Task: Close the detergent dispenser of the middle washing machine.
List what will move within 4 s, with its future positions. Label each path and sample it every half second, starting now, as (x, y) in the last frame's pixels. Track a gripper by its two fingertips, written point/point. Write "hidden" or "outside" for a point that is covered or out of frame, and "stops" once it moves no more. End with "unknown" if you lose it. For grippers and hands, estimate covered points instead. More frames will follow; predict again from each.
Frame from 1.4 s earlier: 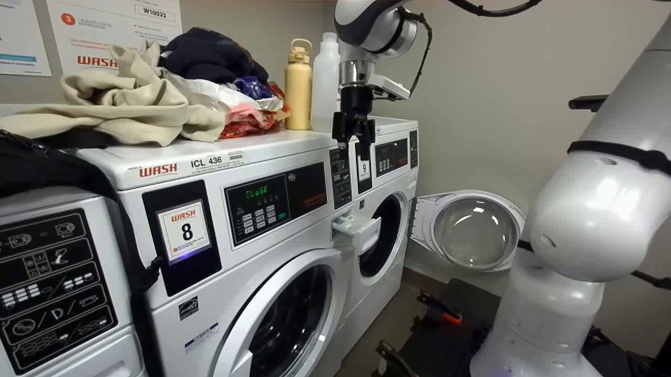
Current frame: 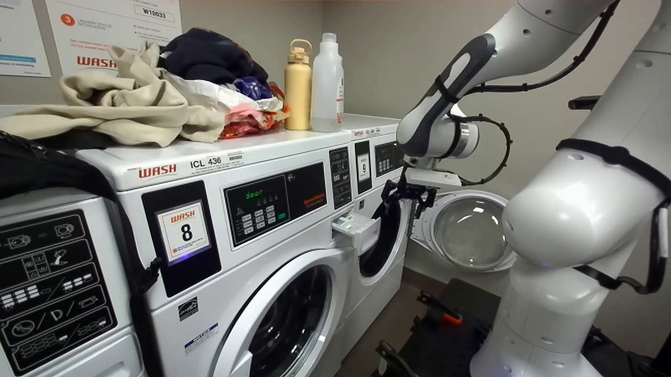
white detergent dispenser drawer: (356, 229) (354, 229) (351, 229) (349, 228) (345, 227) stops
black robot gripper: (374, 218)/(416, 218) (368, 219)/(407, 222) (361, 221)/(398, 226) (355, 222)/(390, 229) (348, 221)/(383, 229) (341, 220)/(376, 229) (339, 213)/(371, 222) (336, 187)/(368, 197) (330, 157)/(363, 168)

